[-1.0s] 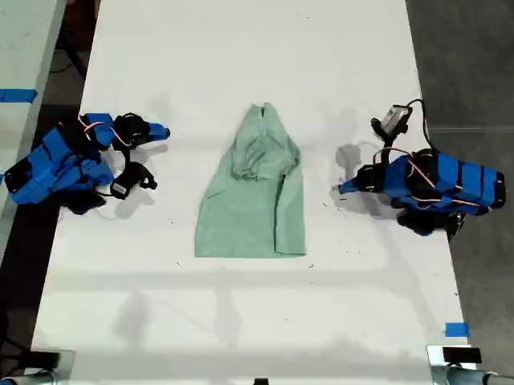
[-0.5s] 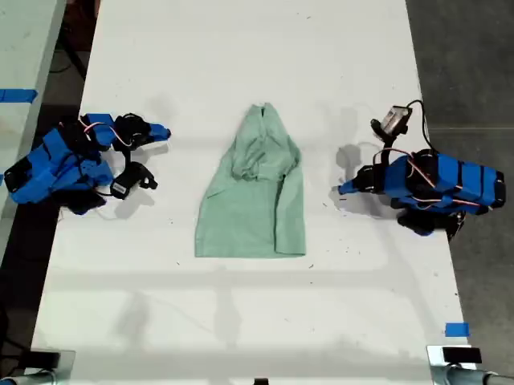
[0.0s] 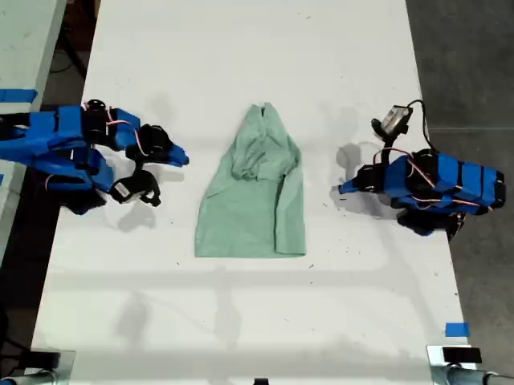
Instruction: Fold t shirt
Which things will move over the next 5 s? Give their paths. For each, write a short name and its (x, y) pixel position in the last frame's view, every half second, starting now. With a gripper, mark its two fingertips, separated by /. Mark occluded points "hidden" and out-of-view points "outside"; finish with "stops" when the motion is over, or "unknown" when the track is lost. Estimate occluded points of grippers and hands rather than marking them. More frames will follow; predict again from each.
green t-shirt: (256, 192) (256, 192) (256, 192) (256, 192) (255, 192) (259, 189) (263, 192) (267, 194) (267, 198) (270, 201) (272, 200)
robot's left gripper: (185, 163)/(186, 163) (194, 199)/(202, 199) (197, 213)/(208, 214) (201, 214)/(212, 216) (206, 213)/(207, 213) (235, 198)/(235, 198) (243, 212)/(243, 212) (241, 204)/(242, 204) (253, 207)/(254, 207) (256, 223)/(256, 223) (273, 210)/(281, 210)

